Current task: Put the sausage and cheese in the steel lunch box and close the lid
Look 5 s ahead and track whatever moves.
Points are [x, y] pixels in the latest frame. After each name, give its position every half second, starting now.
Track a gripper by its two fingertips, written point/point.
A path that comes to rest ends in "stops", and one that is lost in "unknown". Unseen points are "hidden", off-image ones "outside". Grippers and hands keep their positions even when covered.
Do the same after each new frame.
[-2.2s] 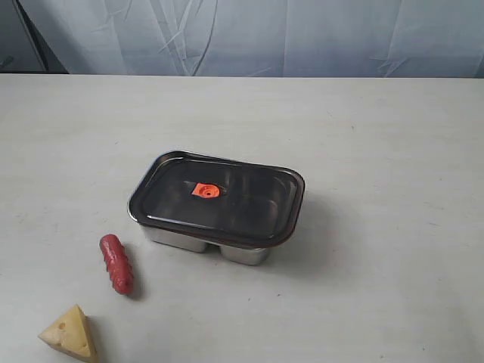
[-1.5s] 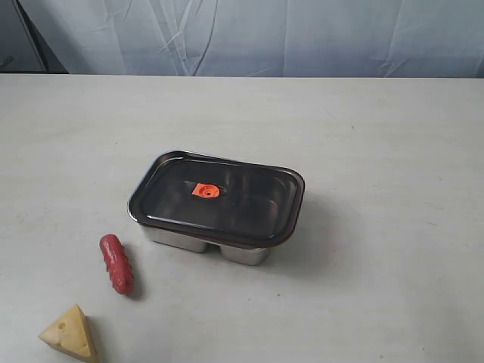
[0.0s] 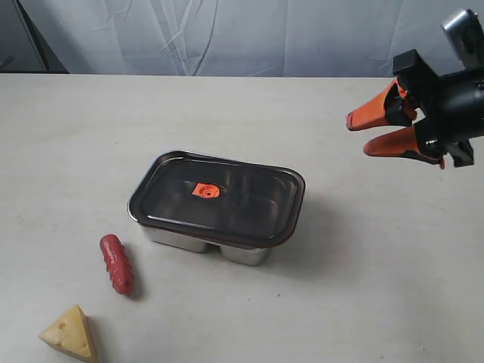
transparent lid with orange seal and valve: [216, 198] [216, 198] [216, 198] [216, 198] [216, 198] [216, 197] [214, 194] [213, 152] [255, 83] [342, 95] [386, 163]
robot's right gripper: [344, 122]/[366, 149] [315, 184]/[329, 212] [286, 198]/[302, 225] [276, 199]/[292, 225] [272, 201]/[289, 227] [275, 201]/[287, 222] [275, 204]/[280, 213] [272, 161]/[277, 169] [290, 84]/[297, 89] [415, 77]/[424, 67] [415, 159]/[418, 146]

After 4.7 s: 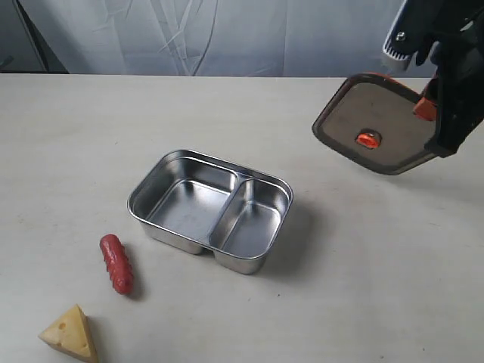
transparent lid with orange seal and valve: [381, 123] [389, 189] [354, 246] [333, 261] [331, 262] stops
robot's left gripper: outside outside outside outside outside outside outside outside outside [41, 207]/[49, 205] [58, 238]/[98, 224]
robot's right gripper: [418, 116]/[423, 104] [407, 203]/[409, 189] [358, 300]/[359, 282] [329, 321]/[333, 295] [302, 314]/[316, 274] [286, 247]/[286, 246] [285, 247]/[285, 246] [279, 235]/[280, 235] [273, 230]/[273, 229] stops

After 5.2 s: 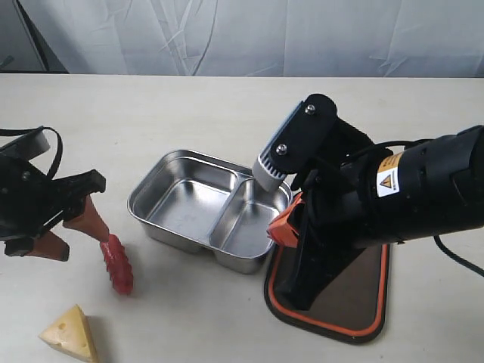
red sausage: [116, 263] [116, 263] [116, 263] [115, 263] [113, 264] [98, 261] [105, 207] [142, 171] [166, 183] [190, 195] [204, 203]
robot's left gripper: [71, 253]/[109, 235] [92, 255]/[130, 241] [93, 270]/[132, 256] [111, 282]/[150, 270] [108, 280]/[133, 272] [93, 276]/[120, 271] [102, 204]/[128, 200] [148, 187]/[172, 184] [165, 192]/[187, 190] [158, 191]/[186, 195] [72, 208]/[73, 209]
robot's right gripper: [274, 232]/[274, 232] [275, 235]/[275, 234] [275, 236]/[276, 236] [275, 237]/[276, 236] [276, 238]/[276, 237] [276, 238]/[276, 238] [276, 237]/[277, 237] [278, 230]/[279, 229] [299, 230]/[300, 229] [307, 227]/[308, 227] [314, 223]/[314, 222]

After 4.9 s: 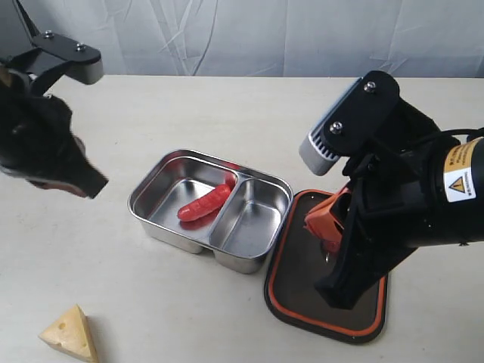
yellow cheese wedge: [72, 335] [72, 335] [72, 335] [72, 335] [72, 335] hidden hidden hidden hidden [169, 226] [227, 199]
robot's left gripper: [90, 187]/[90, 187] [53, 283]/[52, 296] [66, 300]/outside [74, 292]/[34, 353] [93, 311]/[41, 361] [96, 312]/[46, 358] [99, 316]/[51, 361] [100, 328]/outside [108, 296]/[89, 336] [175, 198]/[179, 238] [233, 184]/[248, 212]
robot's right gripper: [312, 224]/[312, 224] [318, 221]/[318, 220] [319, 223]/[319, 222] [319, 224]/[320, 223] [319, 224]/[320, 223] [319, 224]/[320, 223] [319, 224]/[320, 223] [319, 224]/[320, 223] [320, 224]/[320, 223] [344, 193]/[345, 192] [441, 163]/[441, 162]

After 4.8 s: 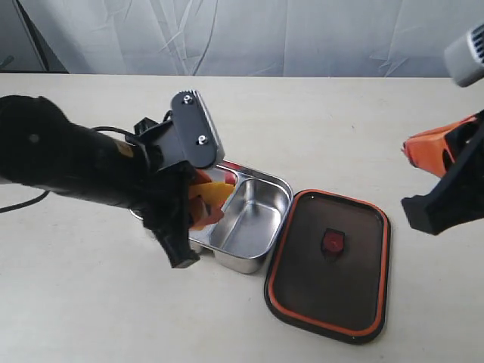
transparent lid with orange seal and valve: [329, 265] [329, 265] [329, 265] [329, 265] [329, 265] [329, 265] [329, 265] [329, 265] [332, 265] [343, 263] [358, 258]
yellow cheese wedge: [210, 198] [253, 200] [259, 225] [253, 226] stops
robot's left gripper: [209, 187]/[221, 220] [247, 197]/[264, 221] [247, 199]/[270, 231] [237, 182]/[237, 183] [175, 147]/[175, 147] [153, 152]/[153, 152] [147, 163]/[147, 163] [144, 169]/[145, 169] [144, 169]/[144, 169] [144, 175]/[144, 175] [123, 166]/[131, 170]
robot's right gripper: [413, 150]/[414, 149] [444, 171]/[445, 170] [444, 172]/[445, 172] [463, 214]/[464, 214] [419, 245]/[420, 245] [392, 258]/[429, 259] [364, 255]/[400, 259] [370, 282]/[405, 285] [364, 276]/[398, 280] [395, 287]/[407, 287] [407, 266]/[419, 266]

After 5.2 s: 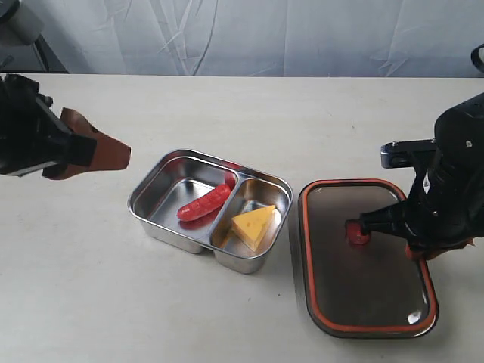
transparent lid with orange seal and valve: [365, 256] [386, 217] [345, 182] [315, 173] [286, 163] [261, 163] [242, 162] [225, 142] [190, 103] [215, 104] [180, 142]
robot's left gripper: [104, 151]/[128, 157] [145, 143]/[168, 144] [200, 155]/[218, 147] [206, 156]/[226, 148] [206, 151]/[227, 143] [207, 150]/[228, 141] [212, 148]/[218, 146] [205, 137]/[211, 135] [161, 95]/[169, 99] [179, 85]/[184, 97] [148, 127]/[148, 140]
robot's right gripper: [411, 256]/[423, 255] [437, 213]/[450, 213] [398, 187]/[410, 188] [364, 177]/[376, 179] [339, 174]/[350, 176] [316, 175]/[327, 177] [302, 174]/[314, 175] [303, 158]/[314, 159] [327, 114]/[368, 117] [422, 126]/[468, 126] [455, 127]/outside

